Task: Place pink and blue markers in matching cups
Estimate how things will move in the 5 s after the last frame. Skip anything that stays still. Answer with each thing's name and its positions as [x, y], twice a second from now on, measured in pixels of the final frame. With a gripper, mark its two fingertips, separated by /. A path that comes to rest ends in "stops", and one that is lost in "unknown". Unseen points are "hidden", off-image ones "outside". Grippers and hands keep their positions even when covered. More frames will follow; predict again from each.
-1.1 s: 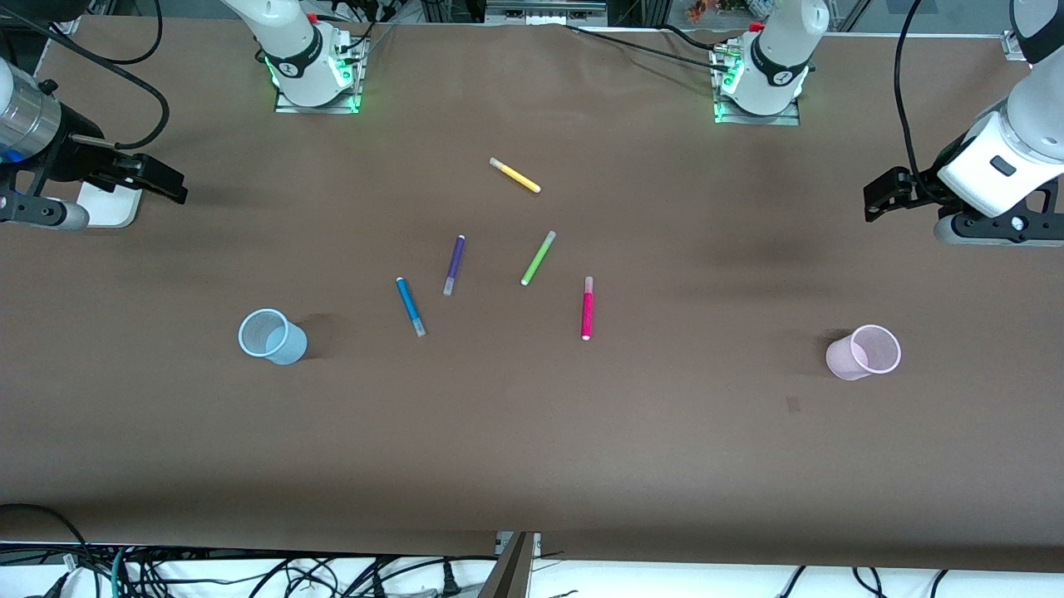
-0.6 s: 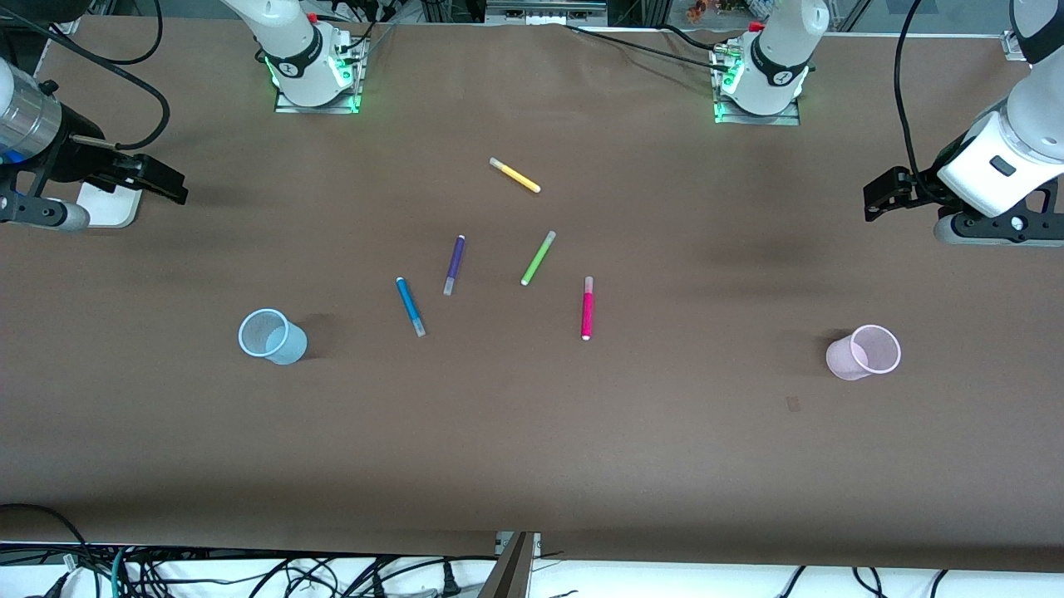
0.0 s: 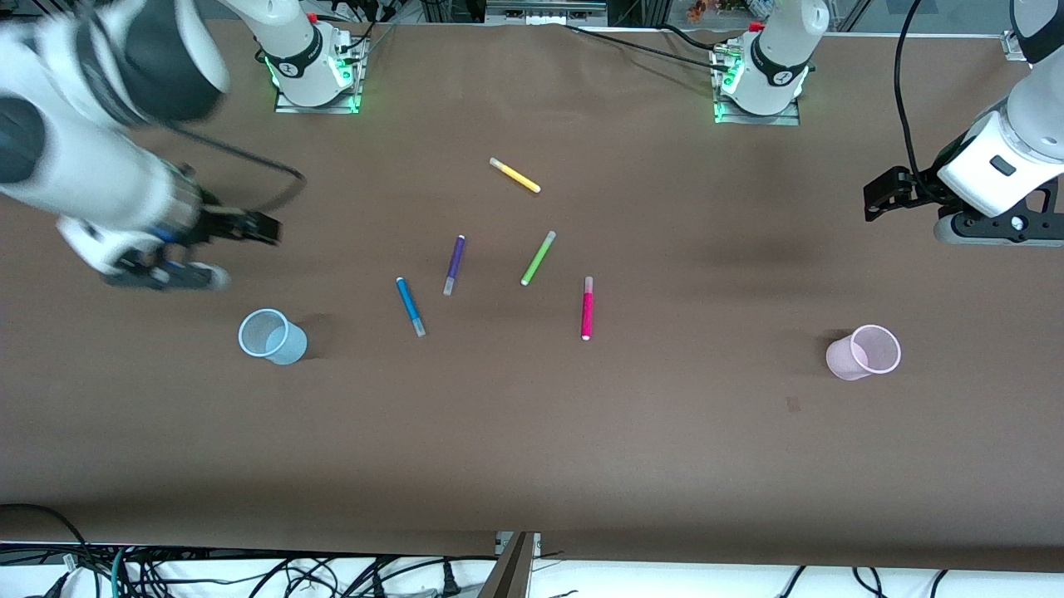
blue marker: [411, 307] [411, 307] [411, 307] [411, 307] [411, 307] [413, 306] [414, 307] hidden hidden hidden [282, 343]
robot's left gripper: [869, 214]/[937, 216] [869, 214]/[937, 216] [868, 213]/[936, 215] [867, 213]/[935, 215] [867, 212]/[935, 214] [867, 212]/[934, 214] [865, 212]/[933, 214] [780, 203]/[843, 213] [681, 265]/[734, 270] [593, 283]/[637, 290] [569, 282]/[610, 287]
robot's right gripper: [211, 237]/[271, 240] [322, 301]/[372, 297] [366, 315]/[411, 308] [384, 329]/[427, 321] [393, 333]/[426, 327] [409, 331]/[418, 329] [410, 339]/[419, 336] [385, 334]/[395, 330] [338, 346]/[346, 339] [295, 362]/[300, 352] [292, 363]/[296, 353]

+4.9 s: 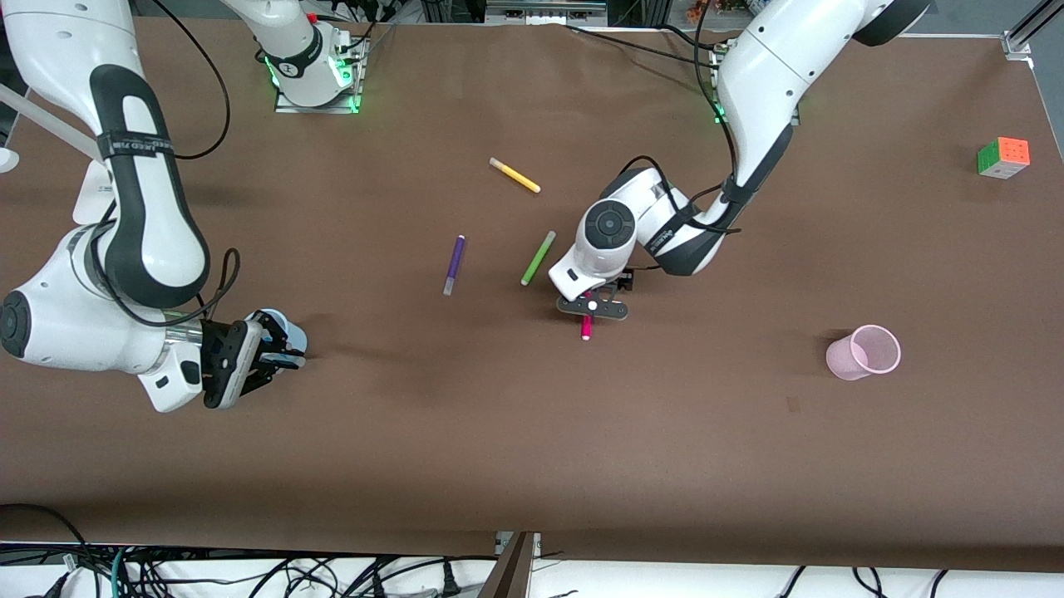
pink marker: [587, 309] [587, 309] [590, 309] [623, 309] [662, 307] hidden [859, 338] [868, 350] stops
robot's left gripper: [570, 281]/[612, 287] [577, 284]/[603, 287] [585, 287]/[593, 288] [616, 282]/[624, 284] [711, 266]/[721, 267] [835, 258]/[845, 262] [906, 282]/[915, 288] [922, 306]/[930, 312] [898, 305]/[917, 320] [872, 298]/[924, 323] [855, 290]/[922, 305]
robot's right gripper: [295, 365]/[298, 355] [284, 352]/[286, 342] [260, 360]/[274, 329] [187, 328]/[230, 297] [146, 283]/[203, 274] [129, 223]/[190, 220] [99, 186]/[164, 185] [98, 190]/[163, 190] [96, 195]/[161, 195] [90, 200]/[156, 200] [90, 201]/[156, 201]

